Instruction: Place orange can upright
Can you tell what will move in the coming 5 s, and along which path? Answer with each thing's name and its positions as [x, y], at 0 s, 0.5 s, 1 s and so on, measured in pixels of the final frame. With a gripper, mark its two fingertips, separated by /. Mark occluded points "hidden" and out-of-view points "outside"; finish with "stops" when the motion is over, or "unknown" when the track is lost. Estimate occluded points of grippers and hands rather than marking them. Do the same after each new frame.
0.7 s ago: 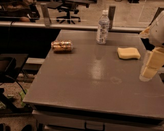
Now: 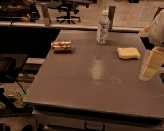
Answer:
robot gripper: [144, 78]/[139, 35] [130, 73]/[125, 34] [115, 67]/[111, 33] [102, 62]/[100, 32] [91, 58]/[91, 31] [82, 55]/[83, 30] [74, 54]/[75, 31] [66, 55]/[68, 32] [62, 56]/[63, 34] [59, 57]/[60, 35] [58, 56]/[59, 39]

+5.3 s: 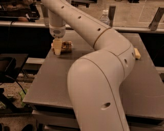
orange can: [62, 47] [62, 45] [63, 41] [64, 40] [65, 41] [64, 43] [62, 45] [60, 47] [58, 48] [56, 50] [54, 51]
robot gripper: [58, 54]/[58, 42] [57, 50]/[58, 42] [57, 46]/[58, 38] [58, 43]/[59, 36] [58, 43]/[59, 36] [57, 44]/[58, 36] [55, 46]/[57, 37] [53, 47]/[55, 39] [52, 48]/[54, 40] [50, 50]/[53, 41] [49, 51]/[52, 42]

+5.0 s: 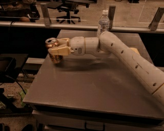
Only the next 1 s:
orange can: [54, 51] [54, 52] [54, 55]
robot gripper: [49, 51]/[52, 42] [48, 52]/[52, 43] [49, 56]/[52, 45]

